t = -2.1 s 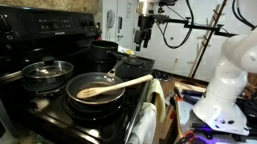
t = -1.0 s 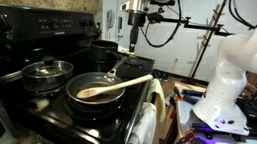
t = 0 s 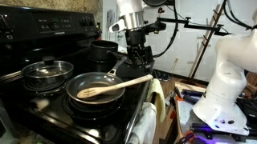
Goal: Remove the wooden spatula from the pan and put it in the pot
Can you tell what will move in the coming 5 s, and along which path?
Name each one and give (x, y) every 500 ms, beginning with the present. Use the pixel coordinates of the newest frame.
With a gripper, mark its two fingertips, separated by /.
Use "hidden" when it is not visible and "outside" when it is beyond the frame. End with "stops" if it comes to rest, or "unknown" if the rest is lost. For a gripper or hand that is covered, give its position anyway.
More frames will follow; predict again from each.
gripper: (136, 69)/(147, 73) (136, 77)/(147, 84) (139, 83)/(147, 89) (144, 86)/(146, 87) (145, 81)/(146, 81) (144, 73)/(146, 74) (144, 73)/(151, 77) (144, 72)/(155, 78) (145, 73)/(157, 82) (146, 76)/(155, 84) (148, 79)/(151, 83)

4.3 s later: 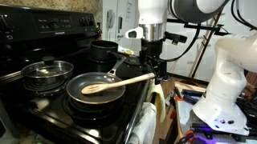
wooden slotted spatula: (115, 84) (115, 84) (115, 84) (115, 74) (116, 56) (117, 43) (118, 32) (117, 33) (118, 32) (121, 34) (118, 38)
gripper: (146, 74)/(157, 84) (147, 78)/(153, 83) (148, 79)/(151, 82) (145, 66)/(147, 69) (146, 51)/(148, 53) (147, 47)/(148, 50) (142, 29)/(142, 31) (135, 28)/(135, 30) (140, 27)/(140, 29) (142, 29)/(142, 30) (135, 29)/(137, 31)

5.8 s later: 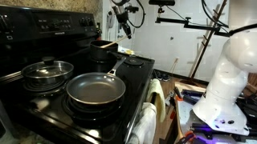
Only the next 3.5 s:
gripper: (129, 37)/(130, 38) (128, 39)/(129, 40) (129, 36)/(130, 37) (130, 40)/(131, 41) (130, 40)/(131, 41) (128, 37)/(131, 40) (124, 33)/(127, 37) (120, 29)/(121, 32)

